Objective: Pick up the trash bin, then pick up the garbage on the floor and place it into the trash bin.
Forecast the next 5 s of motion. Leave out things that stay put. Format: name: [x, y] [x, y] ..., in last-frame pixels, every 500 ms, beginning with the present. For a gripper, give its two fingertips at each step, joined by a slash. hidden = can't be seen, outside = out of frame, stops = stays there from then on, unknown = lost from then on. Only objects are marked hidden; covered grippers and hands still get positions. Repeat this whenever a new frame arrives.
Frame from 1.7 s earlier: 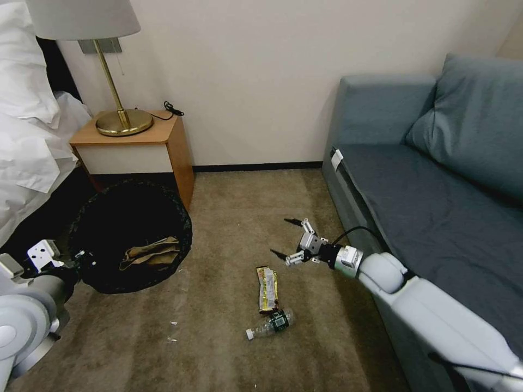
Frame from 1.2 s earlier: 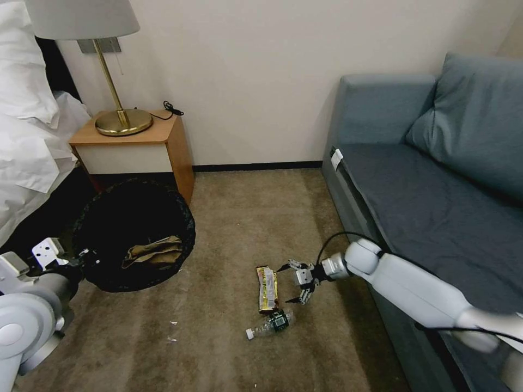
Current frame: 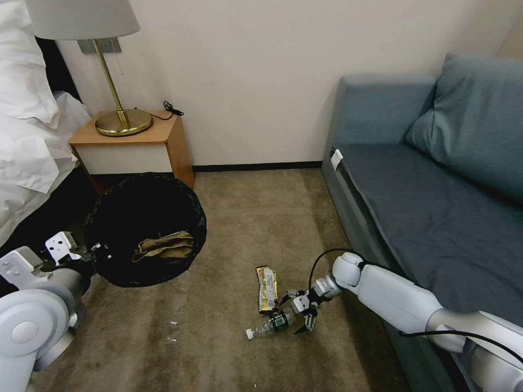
trash bin with black liner: [145, 230] [145, 234] [145, 237] [146, 238] [147, 238] [148, 238] [147, 238] [147, 238] [148, 239] [152, 240] [154, 241]
clear plastic bottle with green label: [271, 325] [271, 325] [271, 325] [271, 326] [272, 326] [272, 327] [281, 297] [296, 246] [259, 215] [187, 197] [139, 195]
robot's left gripper: [108, 244]/[109, 243] [107, 249]/[107, 249] [106, 249]/[107, 249] [106, 251]/[107, 251] [109, 251]/[109, 250] [109, 251]/[109, 251] [109, 250]/[110, 250] [108, 250]/[108, 249] [109, 251]/[109, 251] [113, 253]/[113, 253] [115, 252]/[116, 252]
robot's right gripper: [281, 305]/[296, 333] [278, 303]/[293, 331] [277, 302]/[292, 330] [264, 306]/[280, 333] [265, 310]/[280, 337] [265, 315]/[278, 337] [271, 323]/[276, 331] [282, 256]/[282, 262] [300, 148]/[297, 153] [182, 141]/[179, 149] [140, 200]/[138, 209]

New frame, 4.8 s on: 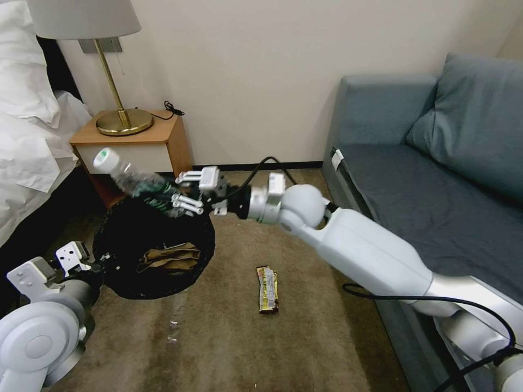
trash bin with black liner: [154, 241] [154, 241] [154, 241] [149, 239] [141, 235] [137, 233] [141, 234] [144, 237] [144, 243] stops
clear plastic bottle with green label: [144, 186] [133, 209] [147, 240] [148, 255] [129, 254] [119, 253] [121, 248] [124, 247] [125, 250] stops
robot's left gripper: [115, 253]/[116, 253] [115, 252]/[116, 252] [115, 253]/[115, 252] [112, 254]/[113, 254] [99, 251]/[100, 250] [100, 243]/[101, 243] [102, 246]/[103, 246] [104, 245]/[105, 245] [102, 254]/[102, 254] [107, 256]/[107, 255] [108, 254]/[108, 254]
robot's right gripper: [149, 184]/[146, 193] [137, 213]/[135, 222] [146, 210]/[139, 242] [162, 183]/[150, 230] [280, 108]/[253, 126] [282, 218]/[272, 241] [270, 265]/[270, 292] [286, 258]/[269, 273] [292, 267]/[270, 277] [283, 272]/[260, 280] [282, 278]/[259, 287]

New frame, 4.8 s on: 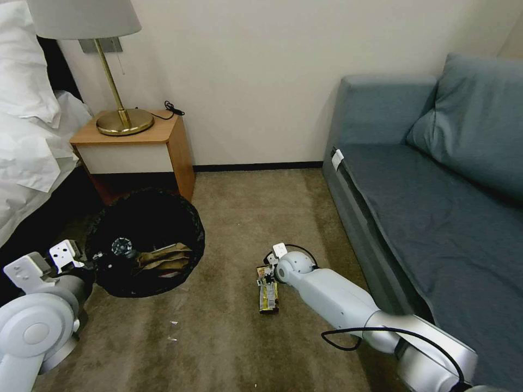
trash bin with black liner: [145, 243] [147, 246] [149, 248] [150, 249] [150, 248] [150, 249] [149, 250] [148, 249] [152, 248] [157, 247] [158, 247]
clear plastic bottle with green label: [125, 250] [127, 253] [129, 255] [130, 256] [129, 254] [129, 255] [128, 255] [127, 256] [132, 254] [136, 253] [139, 253]
yellow snack wrapper: [267, 290] [267, 290] [267, 290] [266, 288] [261, 285] [262, 280] [273, 243] [302, 178] [250, 119] [163, 157] [141, 205]
robot's left gripper: [107, 253]/[107, 253] [110, 256]/[110, 255] [110, 260]/[110, 260] [111, 260]/[111, 259] [110, 258]/[111, 258] [109, 259]/[109, 259] [109, 259]/[109, 259] [108, 260]/[108, 260] [112, 259]/[113, 258] [119, 259]/[119, 258] [121, 257]/[121, 257]
robot's right gripper: [282, 275]/[259, 283] [285, 282]/[261, 290] [286, 288]/[263, 296] [283, 291]/[264, 298] [272, 287]/[265, 289] [271, 288]/[271, 288] [273, 248]/[273, 248] [314, 194]/[314, 194] [263, 120]/[263, 120] [176, 175]/[176, 176] [164, 215]/[164, 215]

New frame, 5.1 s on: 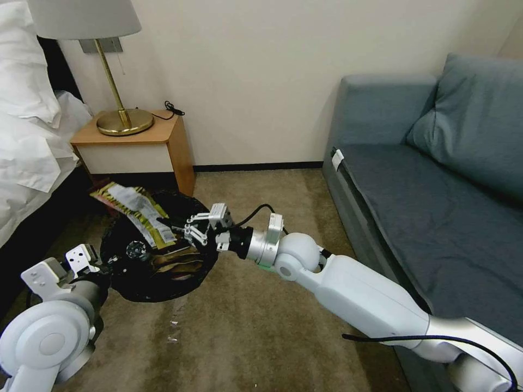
trash bin with black liner: [159, 247] [158, 247] [160, 254] [161, 262] [164, 267] [166, 269] [169, 269] [172, 267] stops
clear plastic bottle with green label: [139, 252] [137, 252] [140, 260] [144, 267] [145, 272] hidden hidden hidden hidden hidden hidden
yellow snack wrapper: [139, 214] [149, 238] [156, 252] [163, 267] [167, 276] [168, 278] [169, 277] [172, 272] stops
robot's left gripper: [121, 257]/[122, 257] [120, 257]/[120, 256] [118, 260]/[118, 260] [132, 276]/[132, 276] [133, 284]/[133, 283] [138, 286]/[138, 286] [137, 290]/[142, 284] [120, 278]/[139, 260] [94, 255]/[131, 236] [59, 179]/[114, 177] [70, 191]/[125, 189]
robot's right gripper: [162, 221]/[162, 221] [169, 223]/[164, 230] [190, 159]/[171, 185] [274, 138]/[246, 163] [281, 165]/[254, 190] [284, 180]/[257, 206] [285, 186]/[259, 212] [283, 188]/[257, 214] [302, 176]/[275, 194] [402, 152]/[362, 153] [413, 181]/[371, 181]

